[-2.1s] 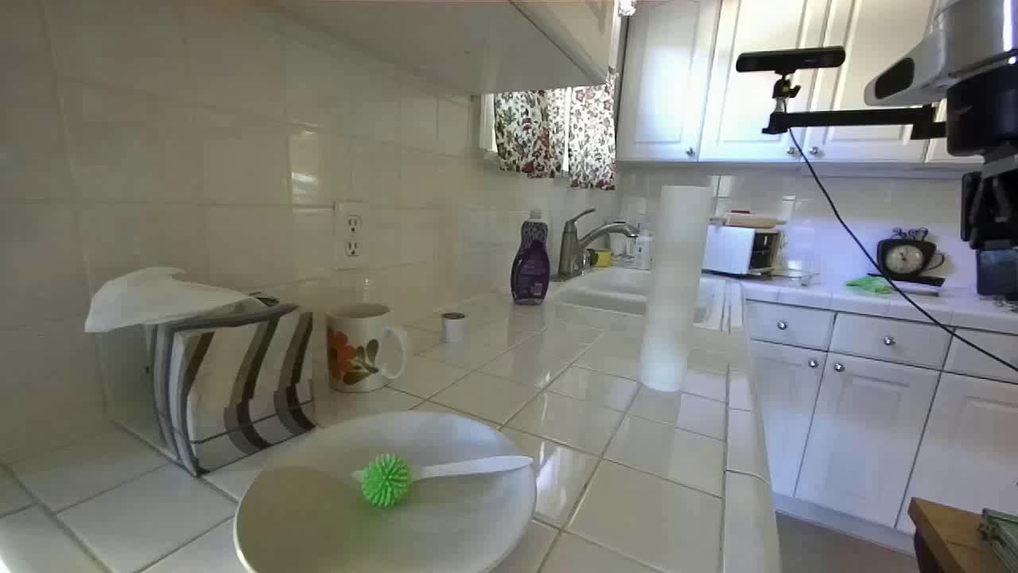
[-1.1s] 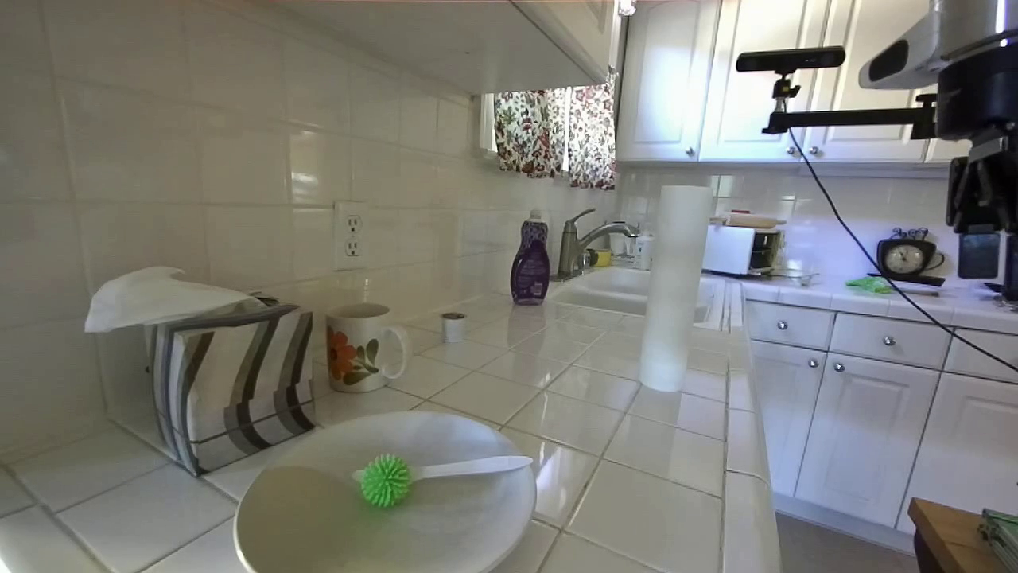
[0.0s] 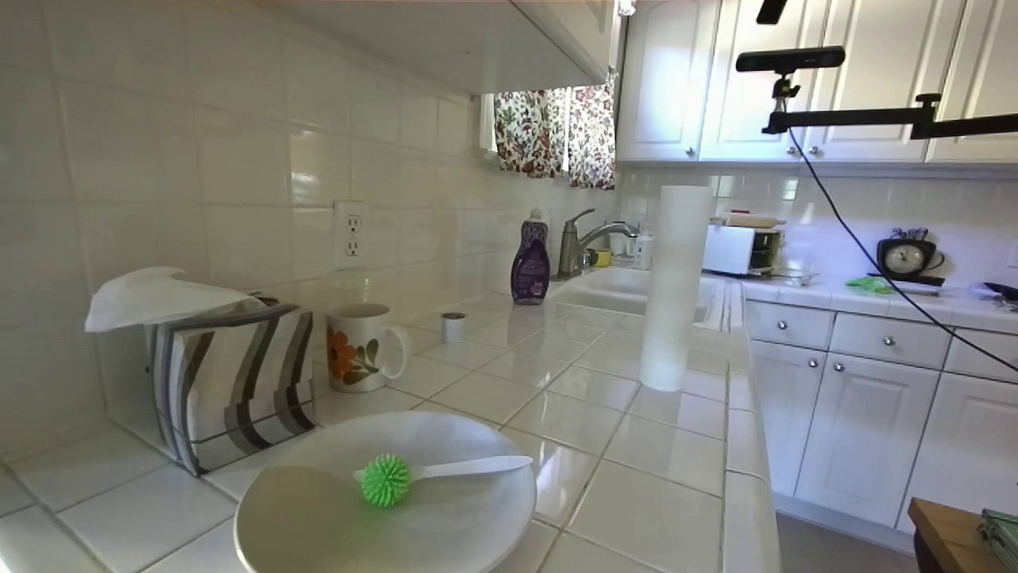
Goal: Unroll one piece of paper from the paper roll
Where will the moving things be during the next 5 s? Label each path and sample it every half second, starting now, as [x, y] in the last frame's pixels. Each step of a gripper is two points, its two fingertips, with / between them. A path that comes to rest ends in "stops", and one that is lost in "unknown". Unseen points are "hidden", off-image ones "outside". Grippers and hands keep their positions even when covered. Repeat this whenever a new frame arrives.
gripper: [766, 23]/outside [701, 47]/[662, 25] [687, 81]/[647, 67] [688, 80]/[647, 65] [683, 102]/[643, 90] [694, 137]/[654, 131] [695, 168]/[655, 165] [689, 190]/[650, 189] [691, 201]/[652, 200] stops

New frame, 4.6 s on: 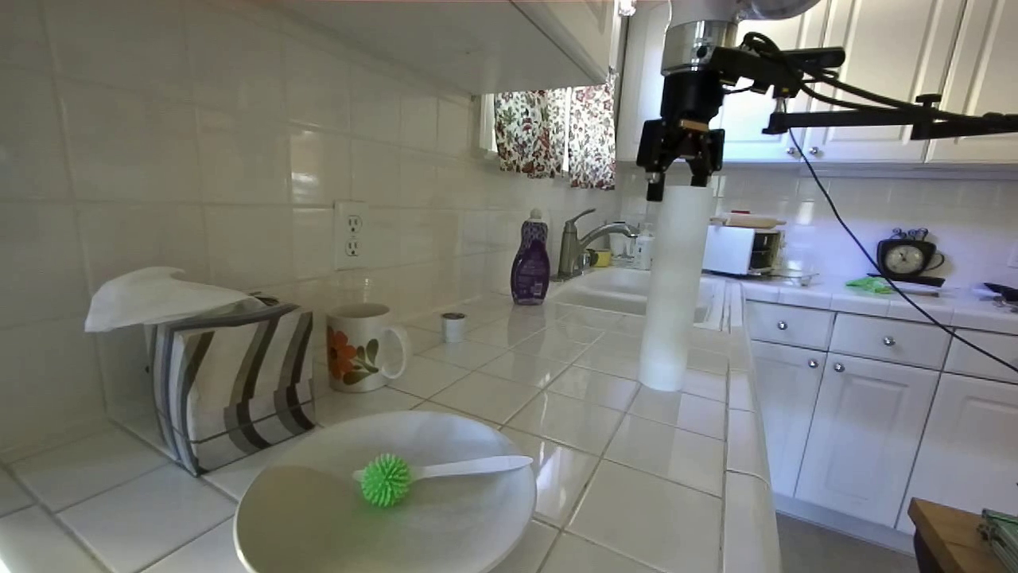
gripper: [695, 202]/[656, 201] [699, 202]/[659, 201] [700, 201]/[660, 201] [696, 200]/[656, 199] [687, 206]/[663, 206] [683, 207]/[664, 206] [675, 207]/[669, 207] [671, 204]/[671, 204] [678, 183]/[659, 181] [723, 150]/[680, 144] [766, 134]/[738, 128]

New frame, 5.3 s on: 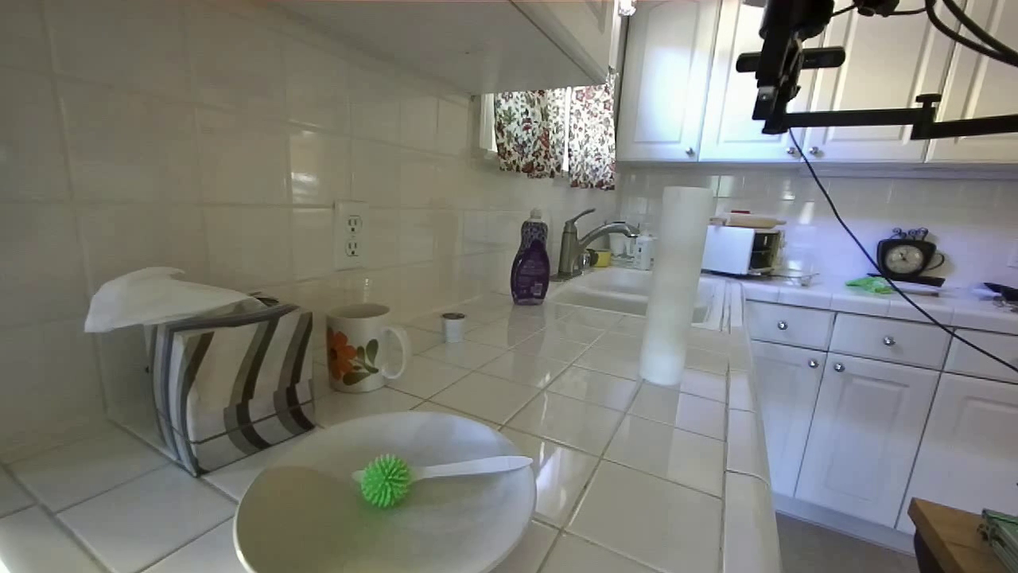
gripper: [771, 129]/[760, 120] [767, 127]/[761, 118] [755, 111]/[776, 102] [739, 117]/[782, 103] [732, 122]/[782, 106] [712, 161]/[761, 142] [693, 150]/[742, 128] [688, 149]/[733, 125] [694, 168]/[743, 145] [686, 180]/[739, 156] [685, 190]/[738, 165]

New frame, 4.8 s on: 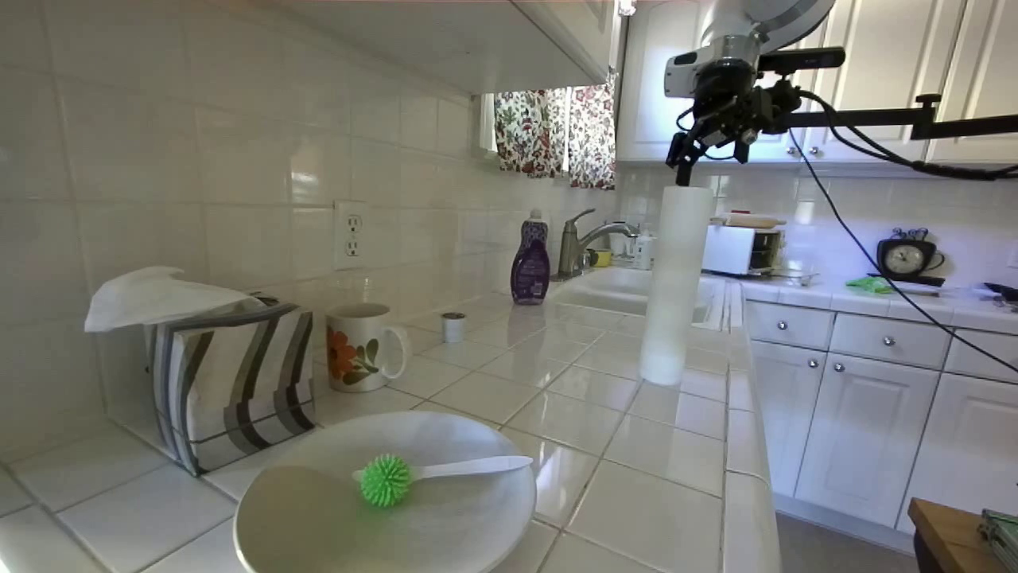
gripper: [685, 186]/[738, 161] [693, 196]/[731, 179] [691, 198]/[732, 179] [696, 200]/[733, 183] [701, 210]/[739, 192] [705, 212]/[737, 197] [714, 212]/[729, 205] [727, 210]/[727, 210] [751, 210]/[752, 209] [750, 197]/[751, 197] [729, 194]/[729, 194]

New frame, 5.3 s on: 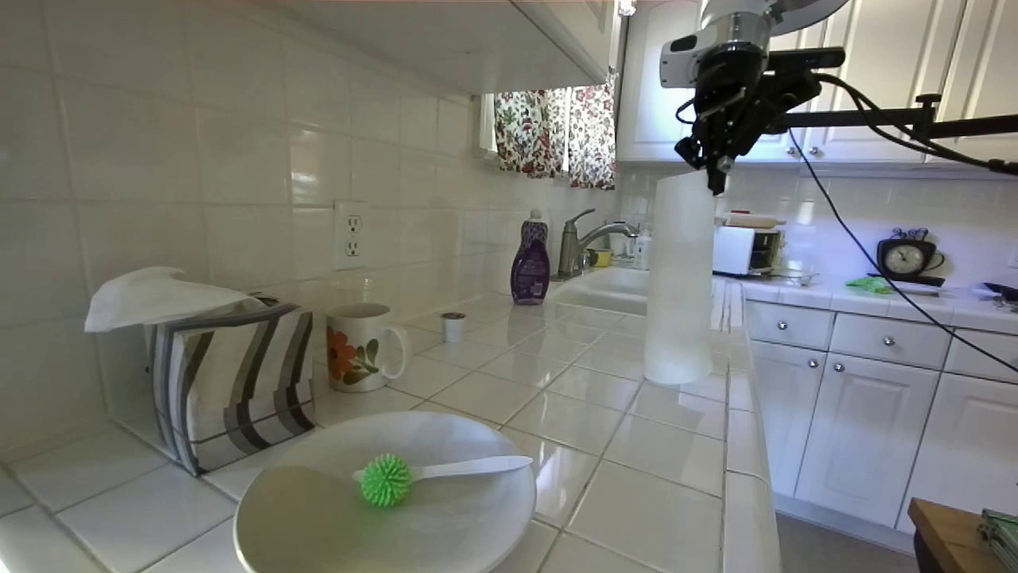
gripper: [714, 192]/[715, 192] [679, 183]/[680, 183] [647, 181]/[647, 180] [645, 185]/[645, 185] [649, 184]/[649, 184] [668, 186]/[669, 186] [673, 180]/[673, 180] [671, 188]/[672, 188] [669, 176]/[679, 178] [729, 137]/[757, 130] [781, 93]/[812, 74]

